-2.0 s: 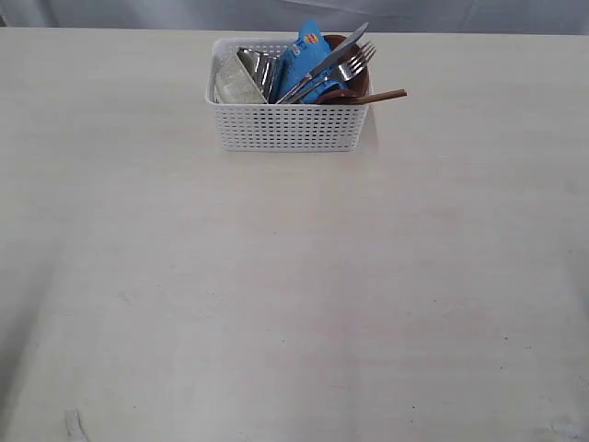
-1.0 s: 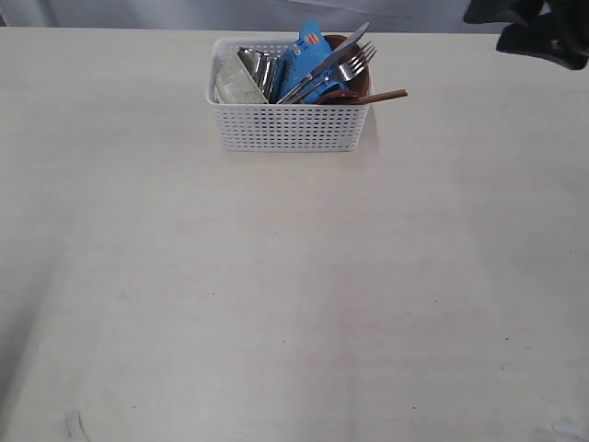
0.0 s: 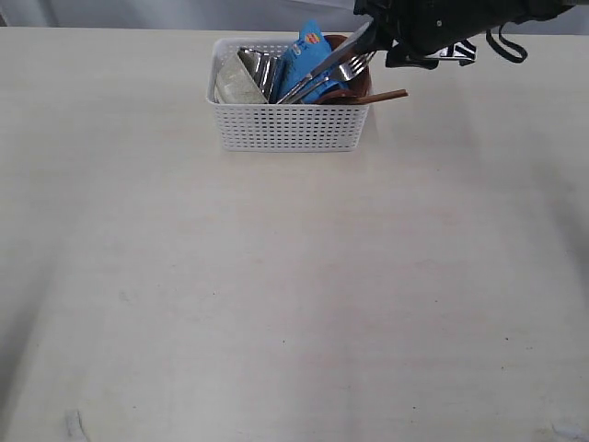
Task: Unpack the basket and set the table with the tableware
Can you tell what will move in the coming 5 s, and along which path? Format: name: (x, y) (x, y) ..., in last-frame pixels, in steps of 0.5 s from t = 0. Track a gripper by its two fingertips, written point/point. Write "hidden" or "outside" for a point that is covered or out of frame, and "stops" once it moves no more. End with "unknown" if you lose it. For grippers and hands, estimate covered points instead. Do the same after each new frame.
silver fork: (325, 81) (322, 81) (327, 91) (342, 115) (358, 140) (356, 183) (329, 255) (309, 300) (317, 288) (308, 281) (305, 281)
robot's right gripper: (358, 49)/(388, 62) (354, 50)/(357, 50) (357, 32)/(358, 32) outside outside (373, 118)/(373, 118) (312, 185)/(313, 184) (296, 213)/(297, 213) (293, 210)/(294, 210) (290, 211)/(297, 208) (287, 197)/(314, 189)

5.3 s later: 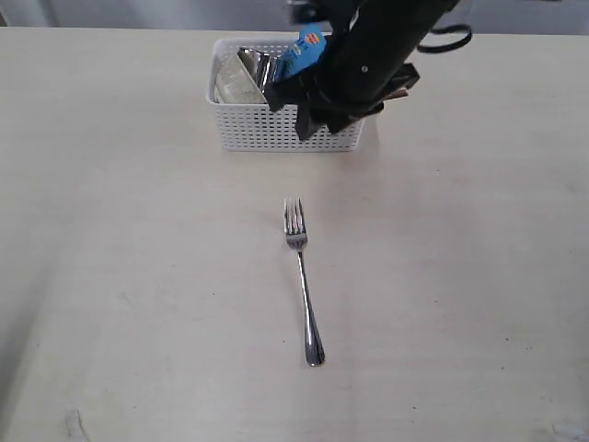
silver table knife: hidden hidden (317, 71) (316, 74) (309, 73) (310, 66) (326, 46) (304, 122) (282, 197) (264, 261) (263, 276)
robot's right gripper: (298, 133)/(329, 127) (368, 14)/(400, 25) (343, 24)/(371, 38) (337, 42)/(364, 54) (346, 40)/(352, 43) (346, 24)/(349, 26) outside outside (296, 28)/(297, 28) (265, 172)/(266, 172) (260, 229)/(261, 229)

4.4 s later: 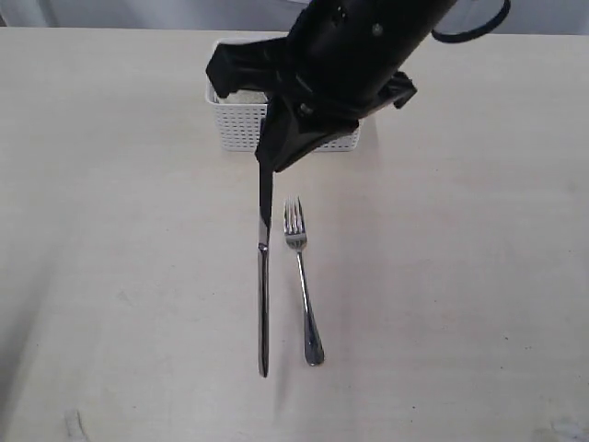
silver table knife: (264, 258) (263, 273) (263, 289) (274, 292) (285, 289) (280, 287) (272, 287) stops
robot's right gripper: (264, 156)/(266, 156) (264, 229)/(265, 229) (251, 230)/(252, 230) (256, 208)/(257, 208) (265, 212)/(266, 212) (264, 211)/(265, 211) (254, 210)/(276, 212) (251, 270)/(284, 261) (249, 271)/(281, 260) (254, 293)/(284, 280) (266, 293)/(276, 289)

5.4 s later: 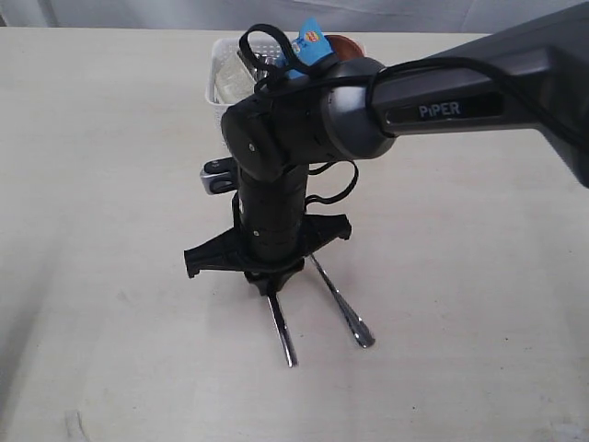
silver fork: (323, 274) (323, 274) (323, 274) (323, 274) (323, 274) (326, 273) (317, 279) (300, 287) (291, 287) stops
robot's right gripper: (262, 291)/(272, 288) (265, 292)/(276, 292) (247, 290)/(293, 291) (299, 247)/(344, 242) (306, 265)/(343, 253) (303, 261)/(328, 251) (304, 264)/(308, 263) (289, 270)/(293, 270) (284, 268)/(288, 268) (264, 266)/(305, 267) (244, 139)/(287, 145)

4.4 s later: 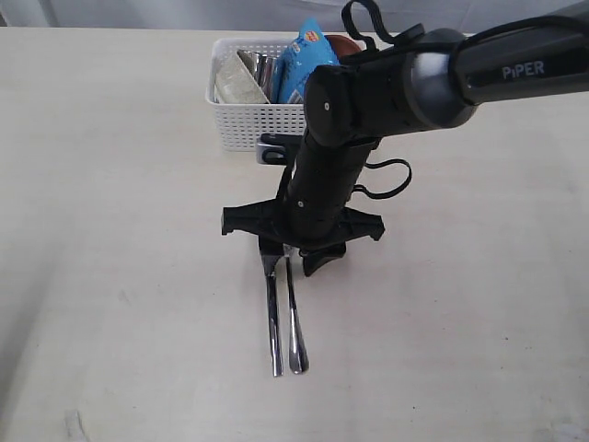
white bowl with dark spots: (241, 88) (241, 88) (241, 88) (241, 88) (241, 88) (241, 88) (245, 93) (211, 81) (196, 68) (179, 58) (162, 50)
white perforated plastic basket: (289, 98) (289, 98) (289, 98) (289, 98) (289, 98) (289, 98) (298, 106) (268, 105) (261, 104) (255, 104) (250, 103)
wooden chopstick: hidden hidden (326, 105) (326, 105) (326, 105) (326, 105) (347, 115) (310, 110) (294, 105) (281, 103) (270, 102)
wooden chopstick: hidden hidden (329, 99) (329, 99) (329, 99) (329, 99) (344, 107) (305, 101) (291, 95) (280, 92) (272, 89)
dark wooden spoon: hidden hidden (316, 105) (316, 105) (316, 105) (316, 105) (318, 113) (282, 105) (266, 98) (256, 94) (247, 92)
shiny steel cup: (261, 77) (261, 77) (261, 77) (261, 77) (261, 77) (261, 77) (271, 86) (251, 69) (244, 66) (237, 67) (230, 71)
blue snack bag: (311, 70) (311, 70) (311, 70) (311, 70) (311, 70) (311, 70) (332, 73) (300, 76) (292, 75) (286, 75) (281, 75)
brown wooden dish: (347, 72) (347, 72) (347, 72) (347, 72) (347, 72) (347, 72) (360, 78) (329, 77) (321, 77) (314, 76) (309, 76)
robot's right gripper: (267, 268)/(305, 269) (242, 184)/(285, 185) (280, 40)/(321, 52) (232, 54)/(268, 59) (217, 71)/(251, 75) (222, 84)/(247, 86) (230, 84)/(234, 84) (192, 52)/(196, 53) (177, 35)/(181, 37) (161, 25)/(165, 27) (144, 11)/(148, 14)

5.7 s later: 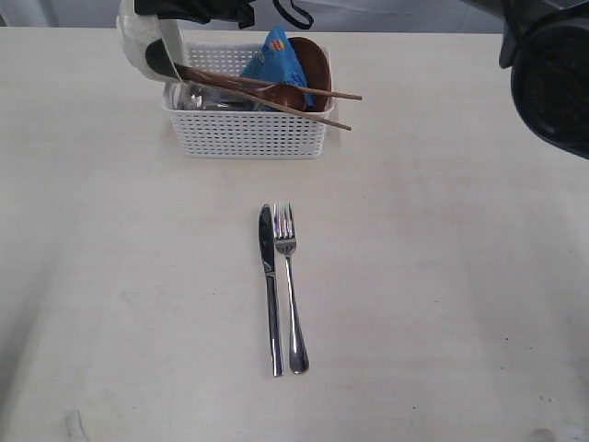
white bowl with dark spots: (150, 40) (150, 37) (144, 32) (139, 27) (151, 23) (234, 22) (317, 21) (387, 101) (447, 236) (454, 253) (445, 260)
wooden chopstick: (263, 102) (261, 101) (250, 161) (238, 221) (223, 273) (194, 296) (165, 319) (153, 328) stops
wooden chopstick: (272, 86) (260, 88) stops
dark wooden spoon: (240, 87) (237, 85) (237, 85) (236, 85) (235, 88) (230, 97) (225, 107) stops
robot's right gripper: (139, 0)/(143, 3) outside/(142, 2) (139, 3)/(143, 5) outside outside outside outside (405, 153)/(410, 151) (389, 249)/(393, 246) (390, 275)/(394, 271) (378, 282)/(384, 277)

